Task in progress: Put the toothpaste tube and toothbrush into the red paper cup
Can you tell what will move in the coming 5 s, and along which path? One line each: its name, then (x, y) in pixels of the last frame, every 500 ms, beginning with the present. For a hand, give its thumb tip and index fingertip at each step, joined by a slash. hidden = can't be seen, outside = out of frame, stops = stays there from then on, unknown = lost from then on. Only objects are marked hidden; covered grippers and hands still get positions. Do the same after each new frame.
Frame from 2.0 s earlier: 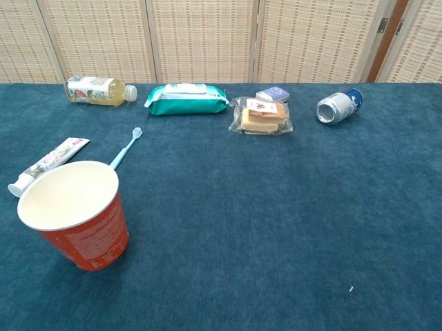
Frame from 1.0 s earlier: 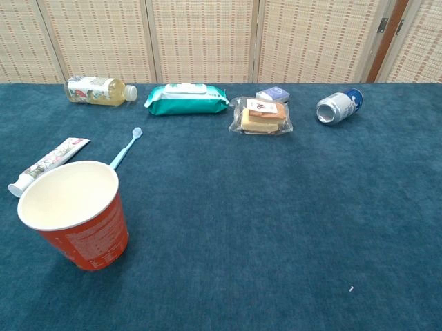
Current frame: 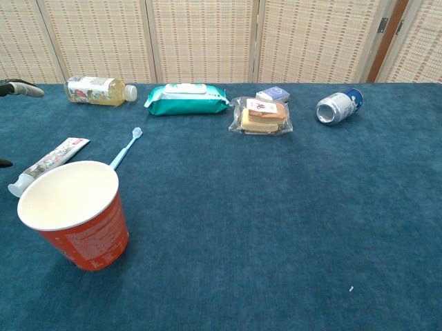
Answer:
five-fingered robot hand: (11, 164)/(43, 94) (27, 155)/(54, 93) (36, 166)/(65, 110) (39, 177)/(72, 123) (35, 183)/(68, 130) (19, 181)/(51, 128) (3, 167)/(27, 116) (19, 163)/(40, 112) (27, 157)/(42, 118) (28, 166)/(39, 143) (32, 170)/(39, 151)

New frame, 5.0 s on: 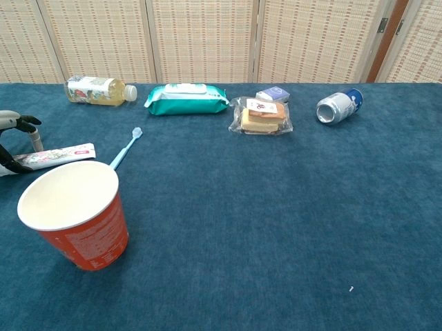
white floral toothpaste tube: (43, 159) (42, 160) (44, 160) (43, 159) (32, 161) (11, 166) (11, 166) (11, 166) (9, 170) stops
five-fingered robot hand: (32, 170)/(39, 151) (34, 168)/(40, 151) (36, 164)/(46, 144) (36, 165)/(43, 149) (22, 167)/(26, 151) (0, 168)/(8, 145) (6, 163)/(26, 130) (8, 170)/(22, 152) (4, 175)/(17, 159) (1, 176)/(18, 154) (0, 178)/(20, 145)

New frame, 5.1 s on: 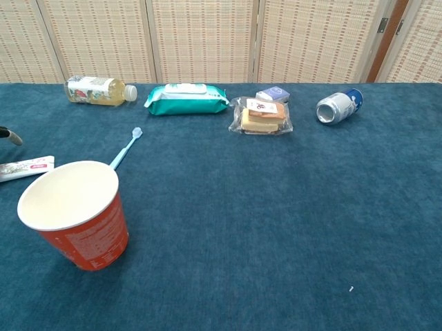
white floral toothpaste tube: (8, 172) (7, 167) (7, 166) (6, 167) (4, 169) (5, 168) (6, 163) (5, 151) (2, 122) (1, 97) (1, 72)
five-fingered robot hand: (0, 179)/(20, 143) (0, 171)/(19, 134) (0, 170)/(18, 143) (0, 173)/(8, 157) (0, 174)/(0, 161) (0, 173)/(1, 160) (0, 167)/(3, 154) (0, 156)/(0, 142) outside outside outside

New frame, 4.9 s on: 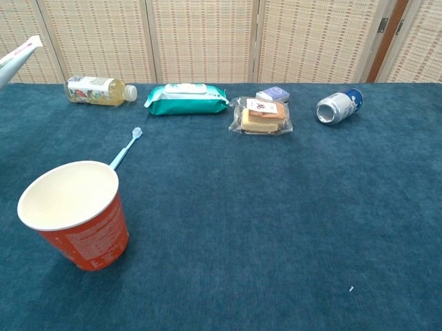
white floral toothpaste tube: (1, 75) (0, 61) (2, 58) (25, 75) (54, 87) (72, 115) (74, 143) (77, 165) (79, 177) (82, 181) (82, 186)
five-fingered robot hand: outside outside outside (18, 86)/(14, 62) (46, 98)/(42, 74) (64, 130)/(61, 103) (67, 156)/(65, 129) (70, 177)/(70, 148) (73, 188)/(73, 159) (75, 193)/(75, 165) (74, 203)/(73, 172)

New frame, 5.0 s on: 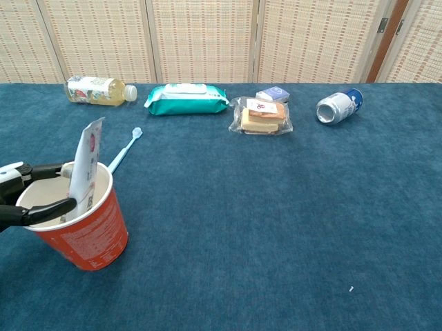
white floral toothpaste tube: (82, 186) (81, 184) (83, 187) (91, 207) stops
five-fingered robot hand: (74, 203)/(73, 172) (74, 201)/(73, 171) (73, 197)/(78, 169) (68, 191)/(93, 171) (63, 186)/(89, 165) (49, 169)/(77, 147) (26, 141)/(56, 111) (19, 121)/(45, 78) (34, 120)/(61, 79) (57, 136)/(87, 92) (84, 150)/(117, 102)

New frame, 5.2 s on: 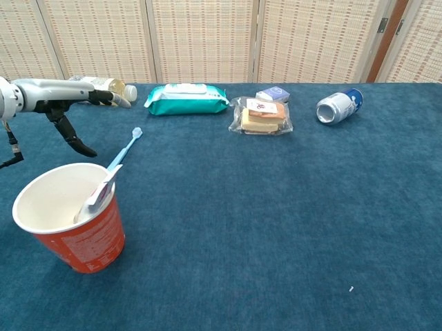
five-fingered robot hand: (95, 154)/(129, 105) (103, 168)/(140, 123) (101, 176)/(144, 131) (98, 179)/(143, 135) (96, 181)/(141, 136) (91, 179)/(137, 135) (85, 173)/(126, 130) (84, 166)/(119, 122) (89, 164)/(121, 120) (94, 164)/(124, 119) (91, 164)/(119, 119)

